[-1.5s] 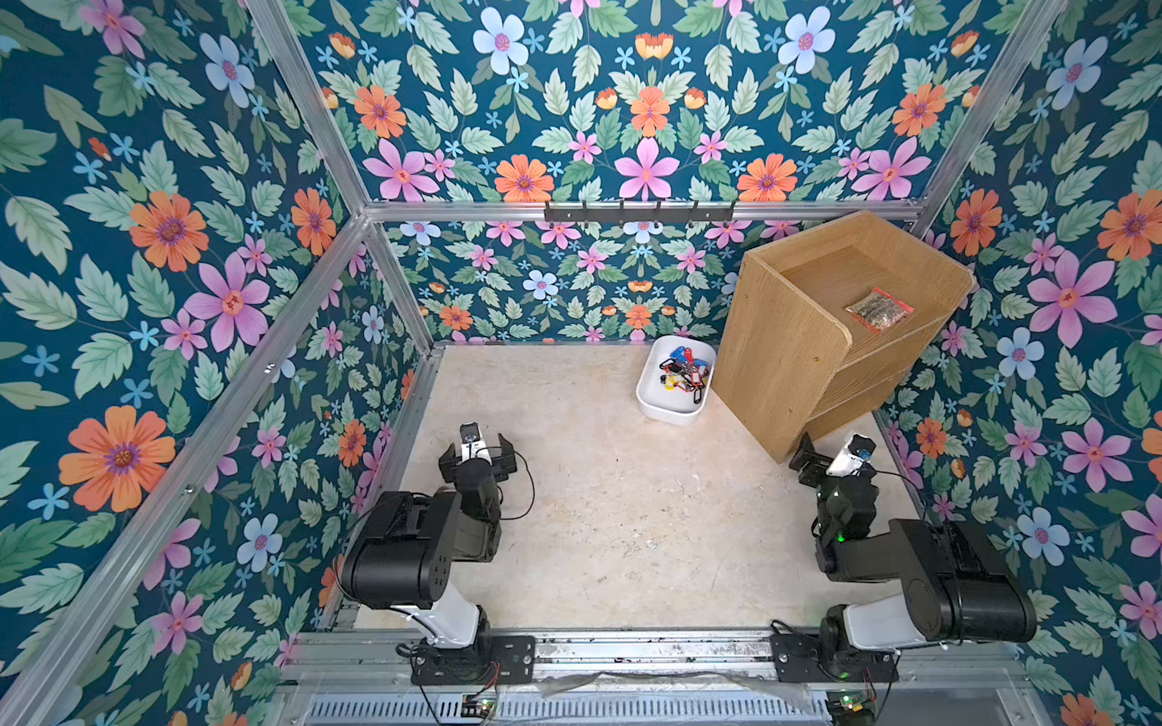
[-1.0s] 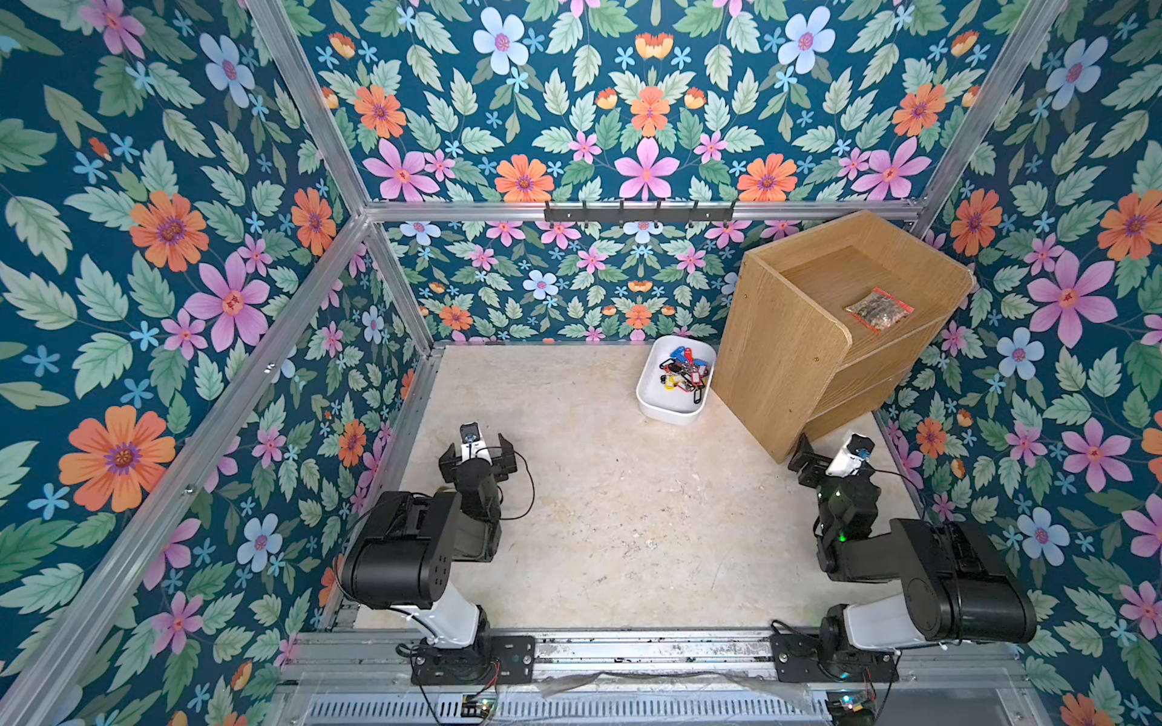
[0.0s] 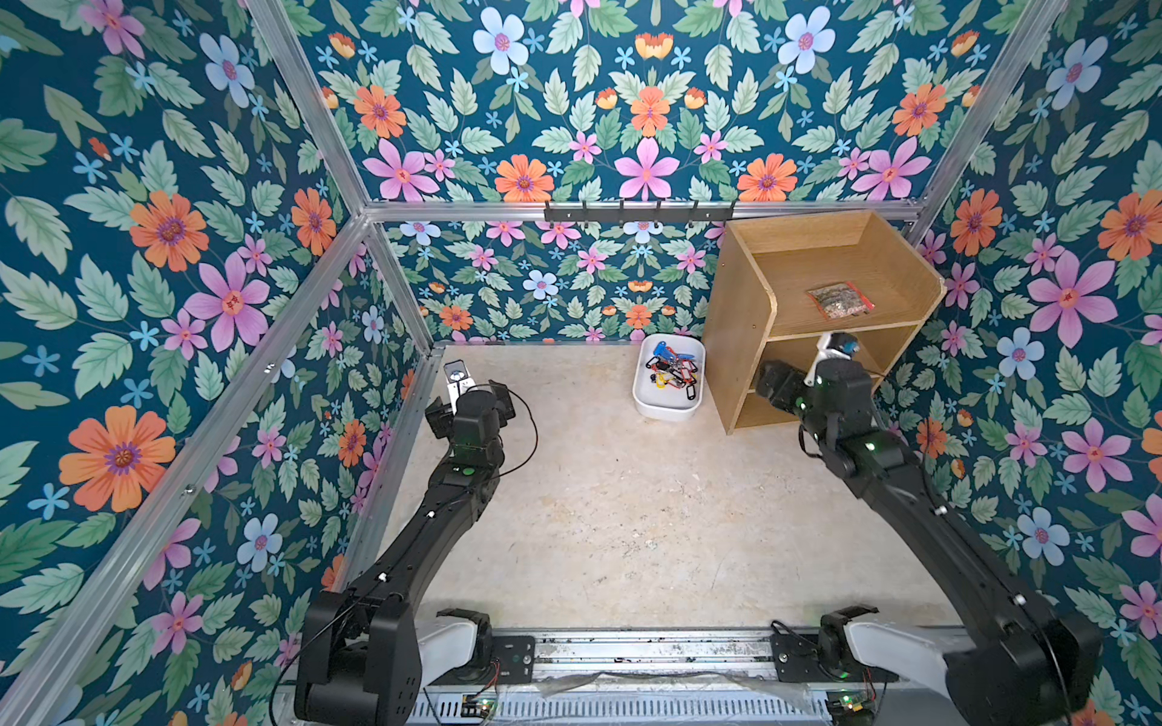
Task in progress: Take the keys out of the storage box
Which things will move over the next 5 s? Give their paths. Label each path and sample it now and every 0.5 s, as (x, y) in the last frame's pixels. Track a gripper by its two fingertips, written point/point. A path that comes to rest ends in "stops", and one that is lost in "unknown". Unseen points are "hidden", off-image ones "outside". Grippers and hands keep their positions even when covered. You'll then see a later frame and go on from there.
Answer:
white storage box: (668, 376) (668, 376) (668, 376) (668, 376) (668, 376) (668, 376) (655, 392) (635, 437) (630, 490) stops
key with red tag: (679, 372) hidden hidden hidden hidden hidden (664, 386) (635, 430) (632, 483) stops
key with black tag: hidden hidden hidden hidden hidden hidden hidden (641, 432) hidden (646, 490) (646, 490)
key with black tag: (690, 390) hidden hidden hidden hidden hidden hidden (655, 443) hidden (655, 508) (657, 509)
key with black tag: hidden hidden hidden hidden hidden hidden hidden (630, 439) (630, 494) stops
robot's left gripper: (440, 399)/(489, 383) (457, 392)/(506, 380) (466, 394)/(515, 383) (485, 399)/(531, 389) (495, 404)/(540, 394) (499, 405)/(543, 395) (500, 405)/(544, 396) (501, 405)/(545, 395) (507, 410)/(551, 402) (504, 438)/(550, 429) (507, 446)/(552, 438)
robot's right gripper: (768, 363)/(808, 382) (743, 401)/(774, 417) (675, 399)/(703, 412) (686, 389)/(711, 402) (682, 395)/(704, 405) (689, 402)/(704, 408) (693, 416)/(694, 417) (683, 459)/(685, 460) (654, 528)/(686, 530) (680, 476)/(710, 479) (665, 484)/(676, 484)

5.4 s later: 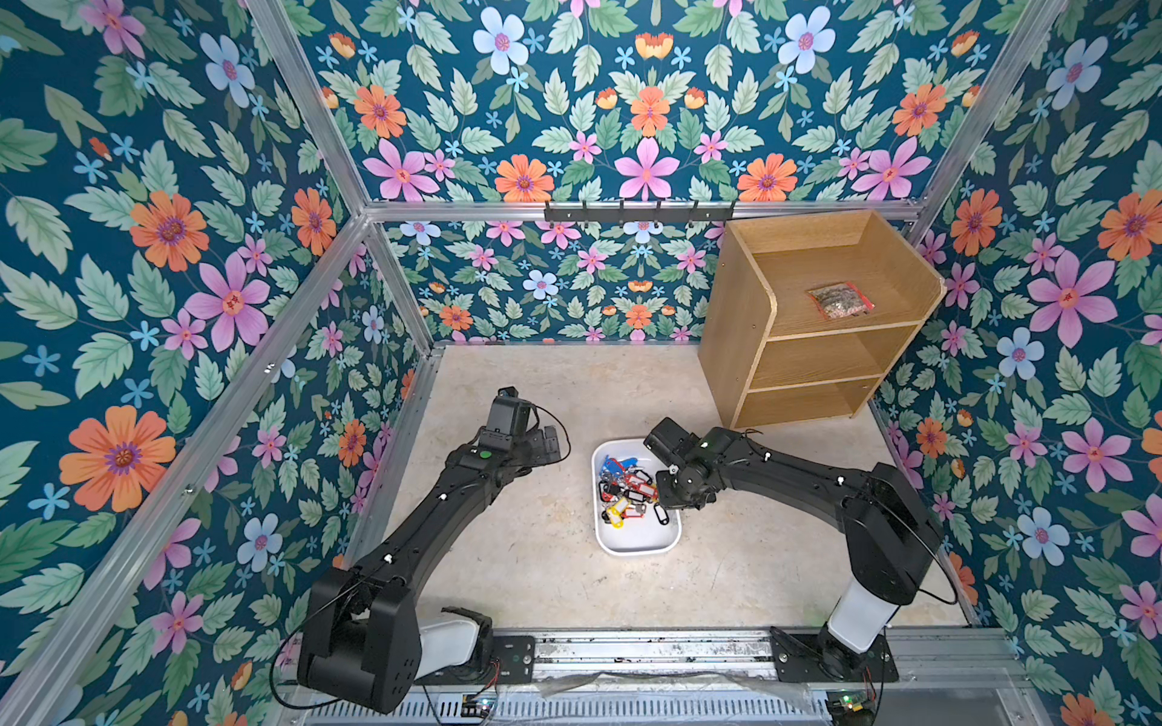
white storage box: (635, 495) (642, 523) (646, 539) (649, 548) stops
key with red tag: (639, 488) (648, 512) (654, 525) (656, 531) (657, 537) (657, 537) (657, 537) hidden hidden (717, 514) (739, 522)
key with black tag: (648, 494) (656, 518) (661, 533) (663, 541) stops
key with red tag: (634, 481) (641, 503) (646, 515) (648, 522) (648, 528) hidden hidden hidden hidden (648, 528) (648, 528)
key with black tag: (661, 514) (666, 538) (671, 554) (674, 564) stops
key with black tag: (635, 499) (642, 524) (646, 538) (649, 546) stops
robot's left gripper: (508, 448)/(553, 440) (515, 449)/(560, 443) (521, 451)/(566, 446) (522, 451)/(567, 447) (522, 450)/(568, 446) (524, 451)/(570, 447) (530, 452)/(575, 449) stops
robot's right gripper: (674, 500)/(677, 500) (682, 532)/(685, 532) (687, 549)/(690, 549) (685, 559)/(697, 559) (672, 522)/(693, 522) (654, 520)/(667, 518) (647, 530)/(659, 528) (647, 542)/(656, 539) (650, 530)/(651, 530) (691, 499)/(692, 499) (746, 518)/(748, 519)

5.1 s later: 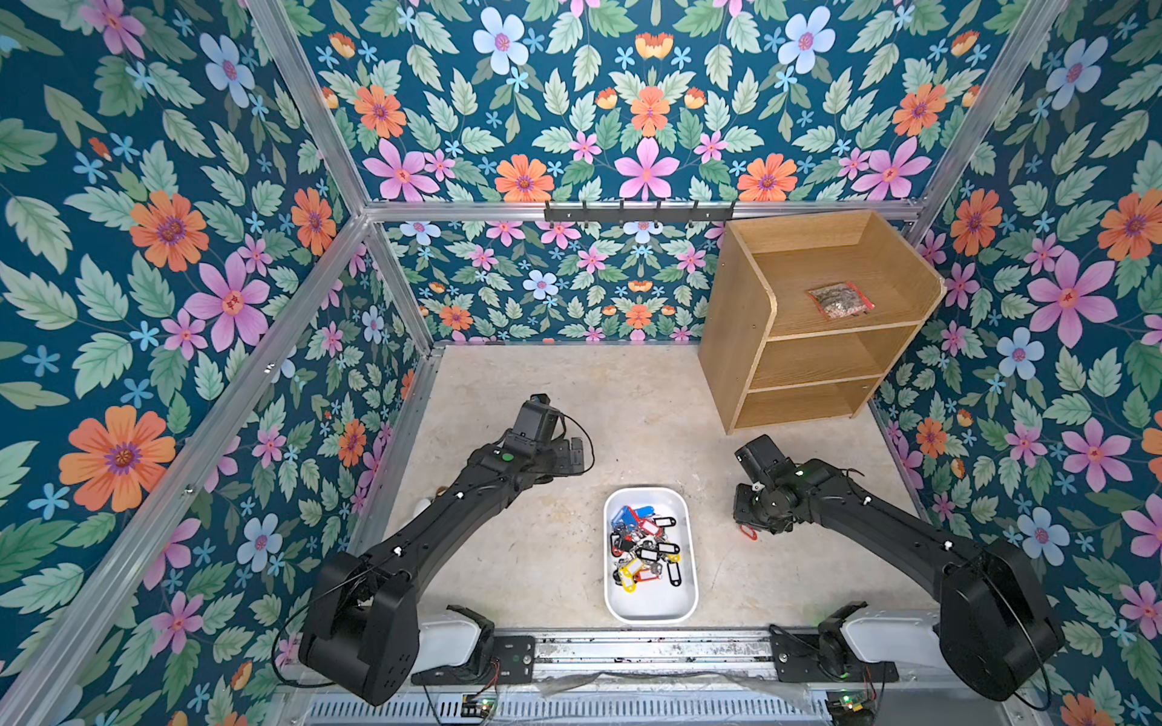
key with black tag: (666, 546) (666, 546) (666, 546) hidden hidden hidden hidden hidden hidden hidden (741, 494)
robot's right gripper: (738, 514)/(756, 519) (697, 501)/(717, 503) (644, 528)/(664, 528) (643, 545)/(661, 545) (645, 548)/(662, 547) (655, 542)/(664, 542) (658, 530)/(658, 530) (686, 505)/(686, 505) (763, 501)/(763, 501) (726, 478)/(751, 483) (663, 492)/(678, 492)

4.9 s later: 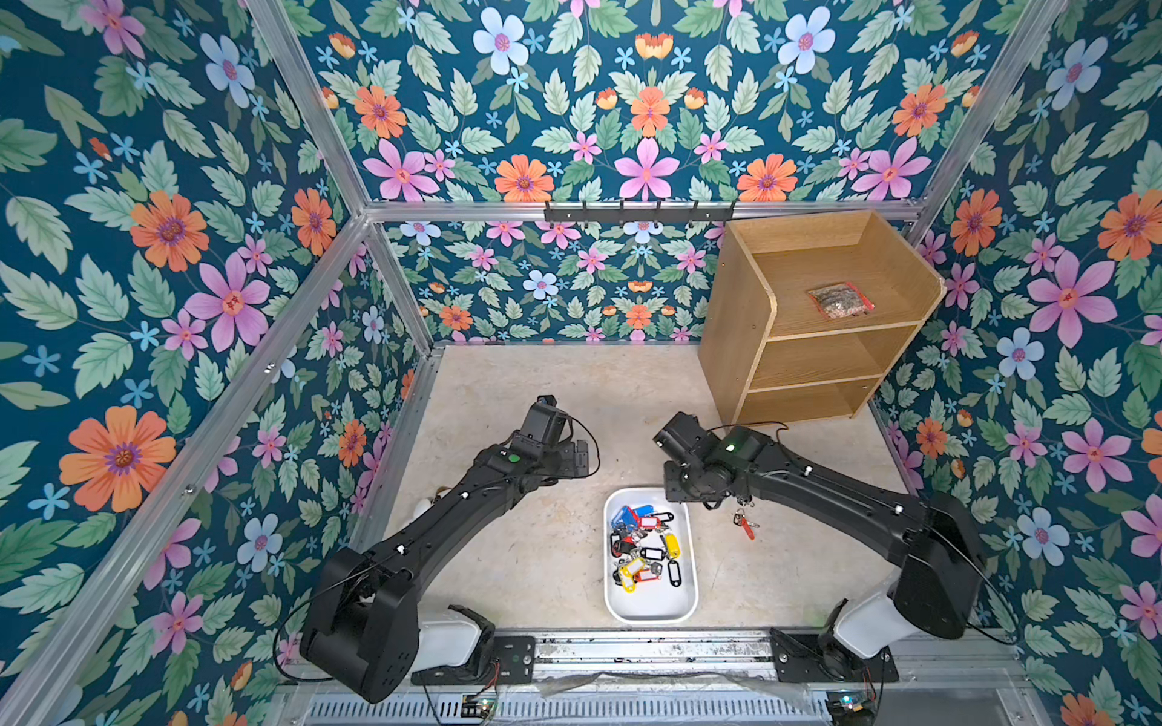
robot's right gripper: (672, 486)/(691, 487) (649, 510)/(665, 510) (652, 526)/(662, 526) (655, 511)/(656, 511) (657, 517)/(673, 517) (647, 521)/(661, 520) (656, 524)/(662, 523) (660, 510)/(660, 510) (684, 502)/(684, 502) (654, 526)/(658, 525) (653, 527)/(675, 525)

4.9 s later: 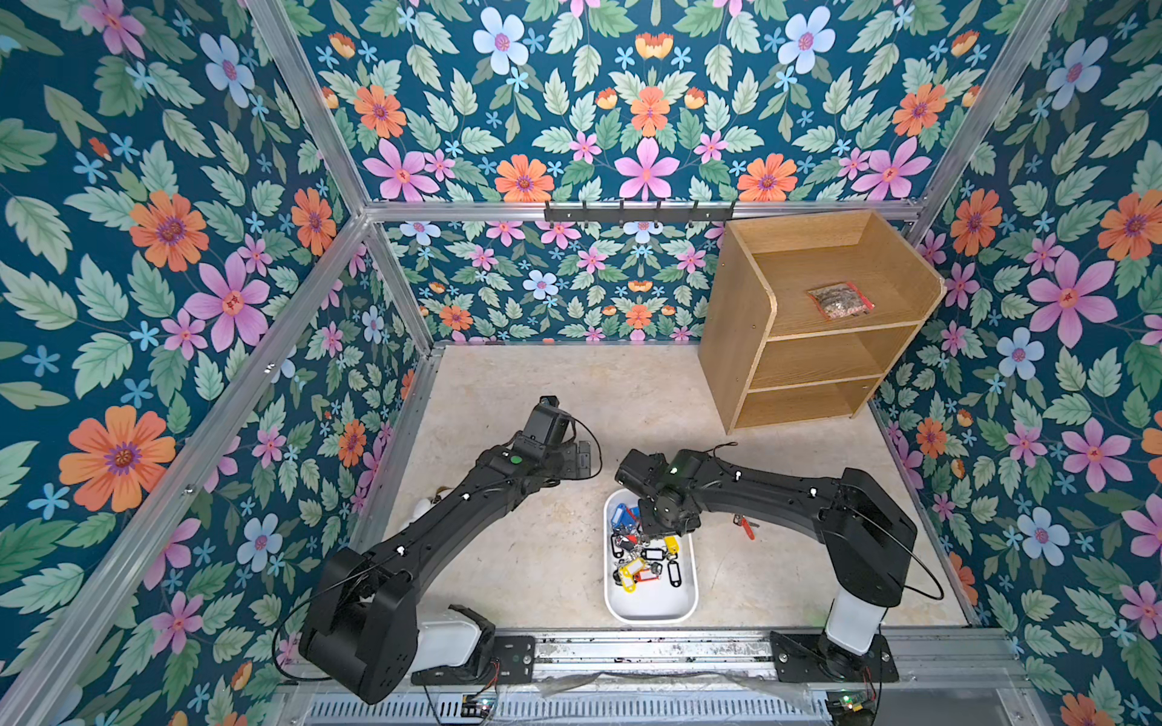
robot's right gripper: (655, 527)/(675, 525) (651, 527)/(663, 525) (654, 533)/(665, 532) (658, 533)/(659, 533) (658, 510)/(659, 510) (676, 499)/(676, 499) (792, 501)/(793, 501) (785, 487)/(811, 500) (693, 500)/(709, 502) (653, 529)/(668, 529) (661, 560)/(674, 558)

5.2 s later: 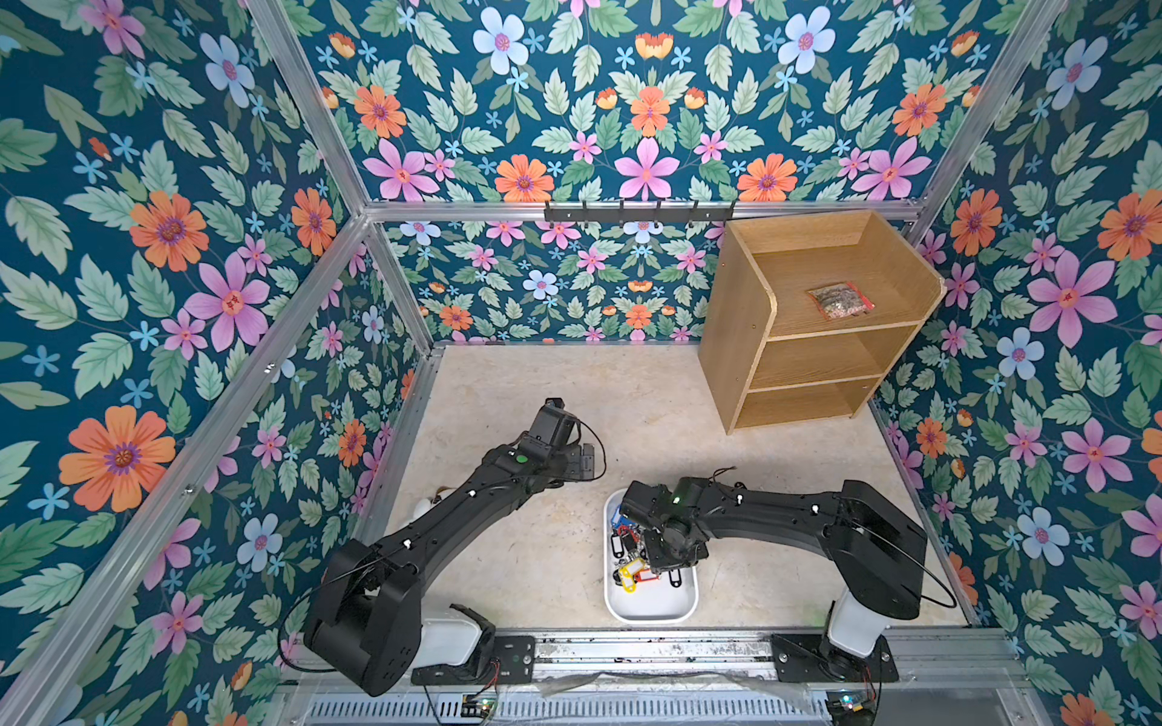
key with black tag: (674, 572) hidden hidden hidden hidden (799, 472) (799, 472) (799, 472) (799, 472) hidden (799, 472)
key with black tag: hidden hidden hidden (650, 554) (650, 554) (650, 554) (650, 554) (650, 554) hidden (720, 473) (732, 470)
robot's right gripper: (666, 562)/(677, 560) (673, 560)/(673, 560) (669, 526)/(669, 526) (786, 490)/(786, 490) (776, 470)/(800, 479) (683, 527)/(701, 528) (649, 544)/(663, 544) (658, 552)/(667, 551) (659, 518)/(660, 518) (741, 472)/(742, 472) (740, 465)/(741, 465)

